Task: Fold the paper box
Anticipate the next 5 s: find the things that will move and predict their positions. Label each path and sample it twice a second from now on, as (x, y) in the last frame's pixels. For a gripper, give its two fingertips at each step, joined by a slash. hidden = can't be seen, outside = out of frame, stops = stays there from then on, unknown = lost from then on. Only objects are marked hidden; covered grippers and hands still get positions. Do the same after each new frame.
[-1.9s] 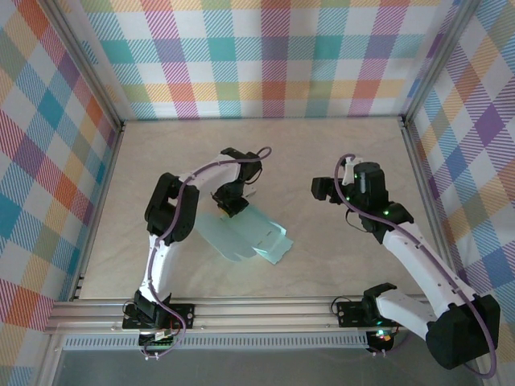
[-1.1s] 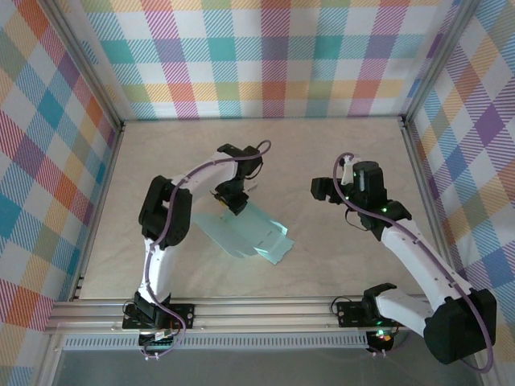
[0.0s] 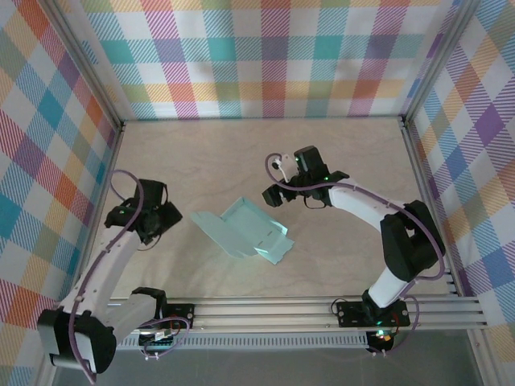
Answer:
mint green paper box: (245, 231) (249, 230) (266, 224) (274, 216) (276, 214) (277, 214) (280, 204) (285, 192) (290, 180) (285, 178) (284, 179)
robot's left gripper: (153, 230)/(172, 216) (202, 241)/(212, 233) (238, 208)/(247, 202) (262, 198)/(273, 193) (216, 208)/(228, 201) (211, 213)/(224, 207) (211, 213)/(223, 207) (208, 215)/(223, 207) (213, 208)/(234, 199) (245, 187)/(261, 189) (249, 184)/(263, 186)
robot's right gripper: (266, 194)/(283, 181) (264, 197)/(281, 183) (283, 190)/(302, 177) (297, 205)/(313, 189) (297, 206)/(304, 197) (299, 206)/(302, 202) (303, 204)/(303, 203) (308, 196)/(309, 196) (312, 197)/(313, 197) (306, 199)/(307, 199) (304, 202)/(305, 202)

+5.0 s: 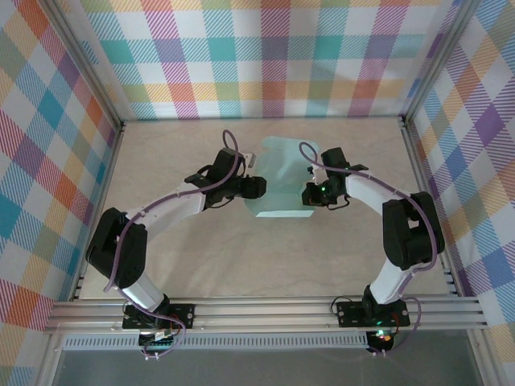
robot's left gripper: (249, 184)/(263, 186) (249, 177)/(265, 180) (253, 187)/(267, 187) (261, 192)/(272, 190) (266, 193)/(279, 188) (268, 188)/(278, 181) (246, 181)/(258, 174) (247, 203)/(257, 196) (263, 205)/(271, 199) (264, 207)/(274, 201) (272, 209)/(282, 207)

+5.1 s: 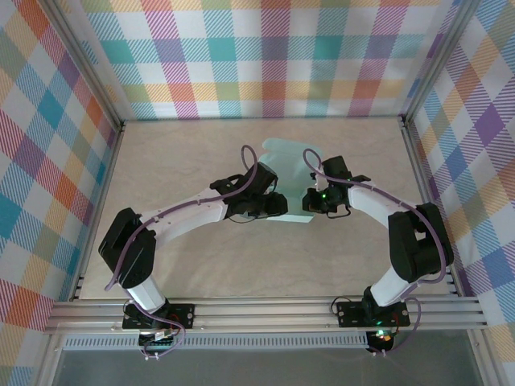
mint green paper box: (284, 183) (283, 184) (284, 181) (290, 169) (294, 166) (295, 170) (297, 175) (294, 179) (293, 184) (292, 188) (293, 190)
robot's left gripper: (273, 210)/(284, 208) (283, 214)/(293, 215) (268, 195)/(284, 198) (205, 192)/(229, 183) (227, 196)/(238, 185) (257, 193)/(264, 187) (268, 194)/(273, 191) (271, 203)/(275, 201) (269, 209)/(274, 206) (272, 215)/(275, 214) (271, 216)/(275, 215)
robot's right gripper: (303, 207)/(304, 207) (301, 209)/(302, 209) (302, 207)/(303, 207) (305, 196)/(305, 196) (307, 194)/(307, 194) (311, 196)/(312, 197) (311, 202)/(312, 202) (315, 201)/(316, 201) (314, 204)/(315, 204) (315, 207)/(316, 207) (315, 209)/(316, 209)

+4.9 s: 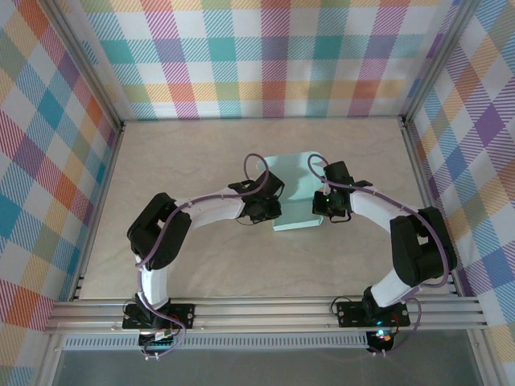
robot's left gripper: (272, 214)/(275, 214) (269, 222)/(272, 222) (267, 223)/(268, 223) (262, 222)/(270, 222) (257, 210)/(275, 208) (234, 206)/(259, 202) (227, 204)/(253, 199) (225, 204)/(250, 199) (226, 204)/(251, 199) (226, 201)/(255, 196) (227, 172)/(254, 171)
robot's right gripper: (315, 209)/(316, 209) (312, 211)/(313, 212) (310, 213)/(311, 213) (308, 213)/(309, 213) (306, 212)/(307, 212) (311, 212)/(312, 212) (315, 212)/(316, 212) (314, 209)/(315, 209) (309, 205)/(319, 204) (301, 196)/(321, 194) (310, 175)/(330, 169)

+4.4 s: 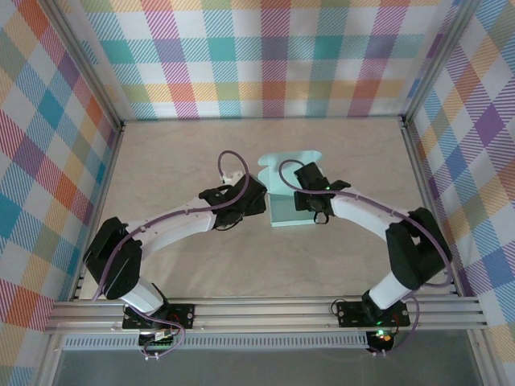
mint green paper box: (291, 187) (288, 188) (284, 190) (280, 192) (273, 202) (265, 213) (264, 216) stops
robot's left gripper: (227, 203)/(255, 198) (226, 177)/(254, 175) (229, 175)/(255, 175) (223, 176)/(249, 175) (208, 175)/(235, 175) (207, 175)/(233, 183) (227, 171)/(243, 187) (238, 182)/(243, 189) (239, 191)/(241, 193) (238, 195)/(239, 198) (237, 197)/(238, 199)
robot's right gripper: (303, 200)/(320, 198) (309, 179)/(331, 175) (304, 175)/(316, 168) (303, 182)/(303, 181) (294, 192)/(294, 192) (287, 205)/(289, 197) (292, 202)/(296, 188) (296, 205)/(300, 190) stops

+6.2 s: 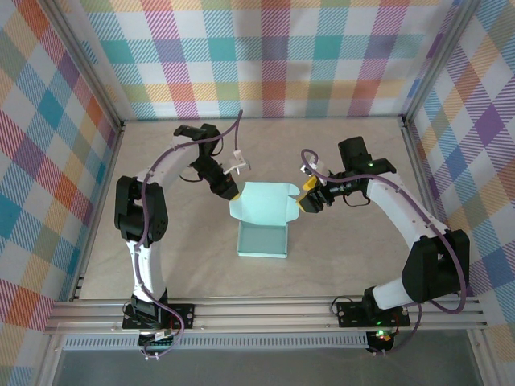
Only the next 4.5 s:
mint green paper box: (264, 218) (264, 218) (264, 217) (265, 217) (264, 217) (264, 217) (264, 215) (266, 203) (271, 198) (277, 196)
robot's left gripper: (236, 196)/(237, 198) (237, 198)/(237, 198) (237, 198)/(237, 198) (237, 199)/(237, 199) (237, 199)/(237, 199) (237, 198)/(237, 198) (237, 196)/(237, 196) (240, 187)/(240, 187) (247, 183)/(247, 183) (251, 179)/(251, 179)
robot's right gripper: (298, 203)/(304, 189) (298, 202)/(305, 189) (300, 200)/(307, 187) (298, 195)/(302, 187) (294, 199)/(296, 193) (294, 201)/(295, 199) (294, 199)/(294, 199) (296, 191)/(296, 191) (298, 186)/(298, 186) (298, 184)/(298, 184)

